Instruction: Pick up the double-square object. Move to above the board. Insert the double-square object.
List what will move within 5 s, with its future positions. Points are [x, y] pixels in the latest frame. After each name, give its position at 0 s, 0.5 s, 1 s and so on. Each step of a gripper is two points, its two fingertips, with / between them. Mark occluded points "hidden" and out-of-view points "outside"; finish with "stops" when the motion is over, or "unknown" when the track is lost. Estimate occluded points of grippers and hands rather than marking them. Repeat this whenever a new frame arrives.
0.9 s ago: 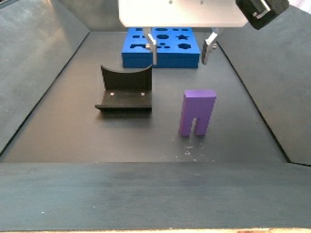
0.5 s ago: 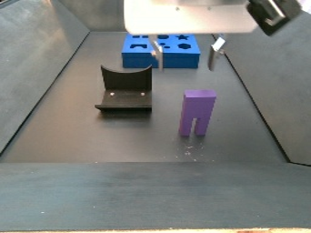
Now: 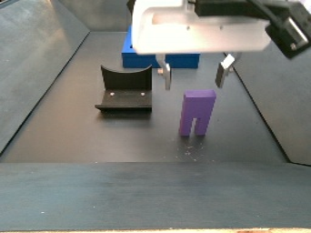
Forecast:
purple double-square block: [197, 111] [197, 111] [194, 112] [191, 108] [180, 99] [169, 89] [147, 65] [121, 33] [111, 10] [129, 0] hidden
gripper: [171, 88]/[215, 86] [174, 101]/[218, 99] [186, 105]/[205, 105] [183, 103]/[202, 102] [182, 101]/[201, 100] [163, 82]/[185, 83] [133, 51]/[159, 53] [101, 5]/[134, 9] outside outside outside

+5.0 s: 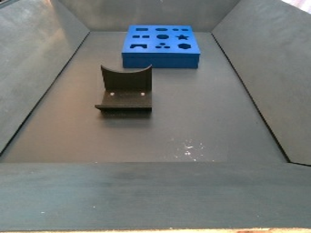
purple double-square block: hidden hidden hidden hidden hidden hidden [147, 1] [142, 3] [141, 10] [141, 17] [141, 21]
gripper: outside outside outside outside outside outside outside outside [132, 5]/[144, 6] [135, 9]/[147, 11] [135, 12]/[147, 13]

